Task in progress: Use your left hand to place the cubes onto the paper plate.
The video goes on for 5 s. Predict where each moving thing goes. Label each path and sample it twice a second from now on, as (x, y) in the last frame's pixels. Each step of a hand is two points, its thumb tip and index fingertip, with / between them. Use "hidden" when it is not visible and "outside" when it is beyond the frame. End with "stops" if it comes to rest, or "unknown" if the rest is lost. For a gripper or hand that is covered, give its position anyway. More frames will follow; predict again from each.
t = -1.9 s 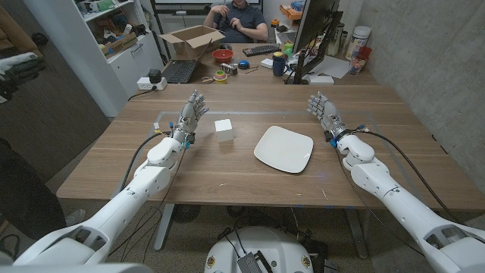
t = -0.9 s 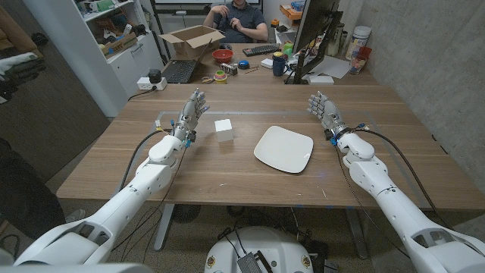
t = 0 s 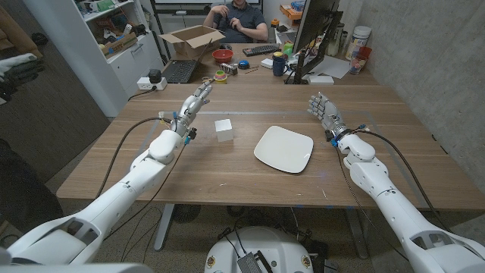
left robot hand: (209, 101)/(208, 81) (224, 92)/(214, 78) (230, 99)/(221, 76) (236, 105)/(227, 75) (236, 109)/(232, 80) (237, 114)/(236, 84) (237, 119)/(240, 89) (236, 124)/(240, 96) (235, 128)/(241, 102) (233, 132)/(242, 107) (232, 135)/(243, 112)

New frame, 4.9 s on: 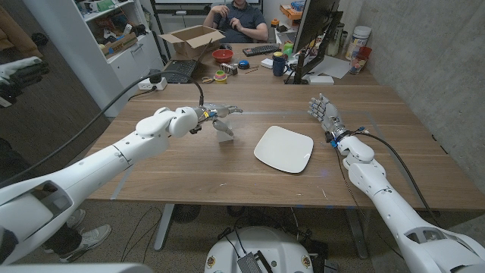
white cube: (224, 130) (224, 130) (224, 130) (223, 130) (220, 130) (216, 130) (214, 129) (213, 126) (214, 121) (215, 115) (217, 111)
left robot hand: (233, 135)/(242, 111) (230, 136)/(243, 115) (228, 136)/(242, 119) (227, 135)/(242, 122) (225, 134)/(240, 123) (225, 134)/(236, 126) (224, 133)/(234, 127) (225, 129)/(233, 124) (225, 123)/(233, 117) (225, 117)/(233, 110) (227, 111)/(234, 105)

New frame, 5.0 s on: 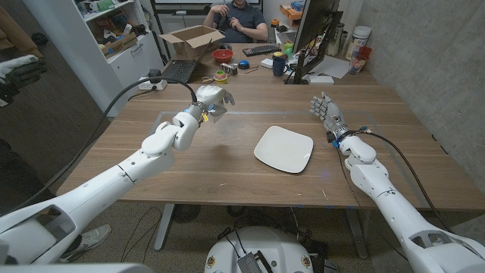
white cube: (217, 111) (219, 110) (224, 110) (230, 111) (236, 111) (241, 114) (246, 117) (250, 119) (254, 122) (260, 125) (264, 128)
left robot hand: (227, 111)/(234, 105) (229, 108)/(236, 102) (235, 108)/(242, 102) (241, 109)/(248, 102) (248, 109)/(254, 102) (253, 112)/(260, 105) (258, 114)/(264, 108) (262, 117)/(269, 111) (267, 119)/(273, 114) (272, 122)/(278, 117) (277, 125)/(283, 121)
right robot hand: (323, 93)/(314, 97) (324, 93)/(314, 97) (324, 92)/(314, 97) (323, 91)/(314, 96) (324, 89)/(314, 93) (325, 86)/(316, 91) (327, 84)/(317, 89) (328, 82)/(318, 86) (329, 79)/(320, 84) (331, 76)/(321, 82) (332, 75)/(322, 80)

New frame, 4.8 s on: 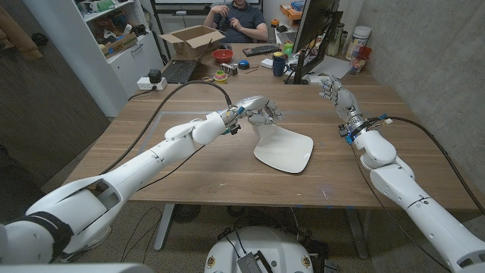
white cube: (263, 127) (266, 130) (268, 134) (269, 137) (269, 138) (271, 139) (272, 140) (273, 141) stops
left robot hand: (275, 124)/(282, 119) (279, 128)/(285, 124) (282, 132)/(288, 129) (283, 136)/(289, 132) (283, 137)/(289, 134) (284, 139)/(290, 136) (285, 140)/(291, 138) (287, 141)/(293, 140) (288, 142)/(294, 141) stops
right robot hand: (332, 75)/(322, 80) (333, 75)/(323, 80) (334, 74)/(323, 80) (336, 74)/(324, 79) (337, 73)/(326, 78) (337, 73)/(326, 78) (338, 73)/(327, 77) (339, 73)/(328, 78) stops

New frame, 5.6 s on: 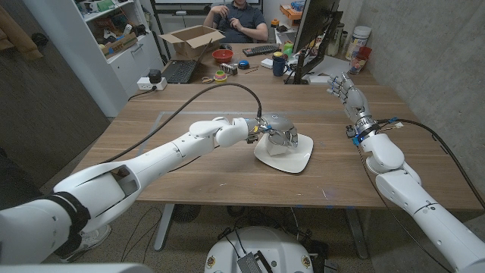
left robot hand: (290, 146)/(296, 146) (289, 150)/(296, 146) (288, 153)/(297, 146) (288, 153)/(298, 143) (287, 150)/(300, 138) (288, 147)/(301, 135) (288, 144)/(301, 131) (287, 140)/(299, 125) (286, 135)/(297, 119) (286, 130)/(296, 113) (287, 125)/(296, 108)

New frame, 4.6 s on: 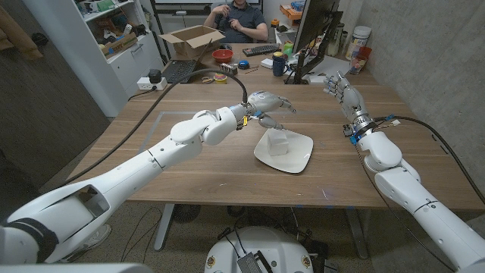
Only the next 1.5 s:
left robot hand: (286, 130)/(296, 112) (287, 124)/(296, 107) (288, 121)/(296, 101) (289, 118)/(296, 96)

